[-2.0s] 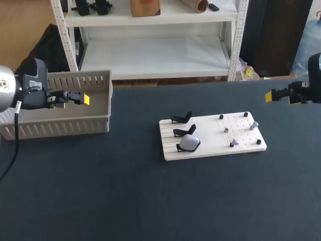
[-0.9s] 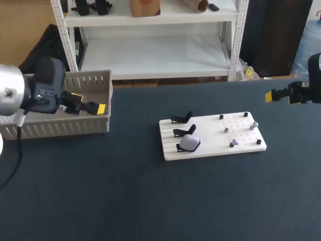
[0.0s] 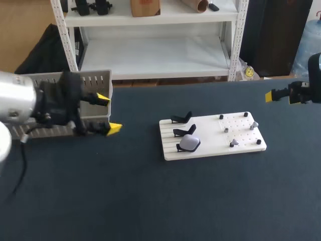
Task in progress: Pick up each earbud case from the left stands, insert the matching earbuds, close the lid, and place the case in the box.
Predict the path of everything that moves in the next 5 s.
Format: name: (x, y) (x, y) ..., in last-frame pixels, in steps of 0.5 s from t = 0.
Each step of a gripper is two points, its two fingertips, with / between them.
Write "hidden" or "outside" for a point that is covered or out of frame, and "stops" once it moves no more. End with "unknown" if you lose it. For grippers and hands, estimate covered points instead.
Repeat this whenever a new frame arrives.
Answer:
lavender earbud case: (190, 143) (190, 143) (190, 143) (190, 143) (190, 143) (190, 143) (190, 143) (190, 142) (190, 142) (190, 139) (190, 124)
robot's left gripper: (108, 103)/(118, 126) (145, 116)/(153, 140) (163, 119)/(170, 141) (168, 126)/(175, 148) (176, 129)/(183, 150) (178, 133)/(183, 151) (183, 136)/(187, 149) (186, 138)/(188, 148) (188, 141)/(190, 149) (190, 141)/(191, 146) (187, 125)/(189, 130)

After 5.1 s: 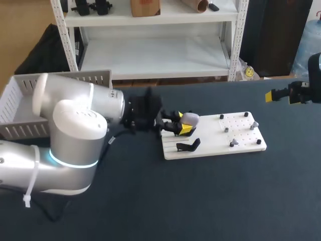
lavender earbud case: (190, 121) (194, 110) (206, 103) (216, 103) (218, 107) (217, 108) (206, 109) (199, 103) (201, 98) stops
robot's left gripper: (189, 122)/(190, 127) (193, 111)/(195, 117) (205, 103)/(207, 109) (215, 104)/(217, 110) (217, 107)/(219, 114) (217, 111)/(218, 117) (206, 113)/(207, 119) (200, 106)/(202, 112) (202, 101)/(204, 107) stops
robot's right gripper: (268, 99)/(290, 101) (249, 105)/(270, 104) (229, 115)/(250, 113) (222, 115)/(244, 113) (222, 112)/(244, 110) (224, 107)/(246, 104) (241, 112)/(263, 108) (253, 119)/(276, 113) (257, 124)/(281, 117) (257, 123)/(282, 115) (253, 127)/(278, 114)

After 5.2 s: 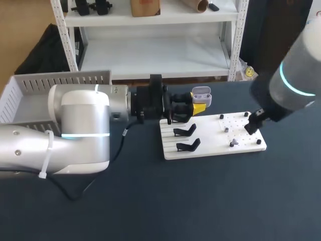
robot's right gripper: (252, 131)/(276, 117) (252, 134)/(270, 122) (252, 131)/(266, 122) (248, 129)/(266, 119) (251, 133)/(268, 122) (254, 132)/(265, 125) (254, 131)/(264, 124) (256, 130)/(261, 126) (257, 126)/(261, 124) (261, 119)/(266, 117) (263, 113)/(268, 111)

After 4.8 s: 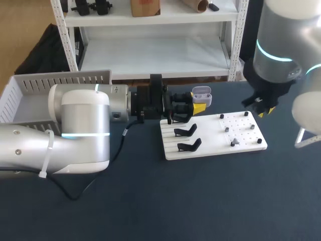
robot's right gripper: (262, 114)/(266, 111) (265, 113)/(270, 111) (264, 113)/(269, 111) (250, 99)/(257, 98) (234, 101)/(241, 102) (231, 98)/(238, 99) (218, 94)/(224, 96) (204, 91)/(210, 93) (204, 93)/(209, 95) (205, 97)/(210, 99) (205, 96)/(210, 98)

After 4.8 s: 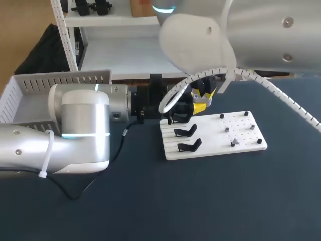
robot's right gripper: (205, 96)/(210, 98) (205, 96)/(210, 98) (205, 97)/(210, 99) (205, 97)/(210, 98) (204, 97)/(209, 99) (203, 97)/(209, 99) (202, 88)/(210, 92) (215, 93)/(225, 99) (220, 105)/(243, 119) (218, 102)/(248, 123) (228, 124)/(261, 136)

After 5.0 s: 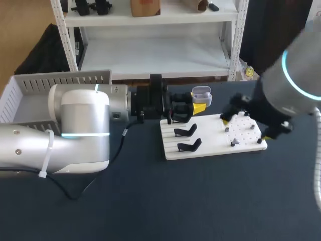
robot's right gripper: (228, 124)/(261, 136) (239, 145)/(253, 150) (230, 145)/(240, 148) (232, 141)/(241, 145) (233, 143)/(242, 146) (232, 144)/(242, 147) (232, 144)/(240, 146) (233, 144)/(238, 145) (231, 137)/(237, 139) (241, 120)/(247, 120) (240, 97)/(246, 97)

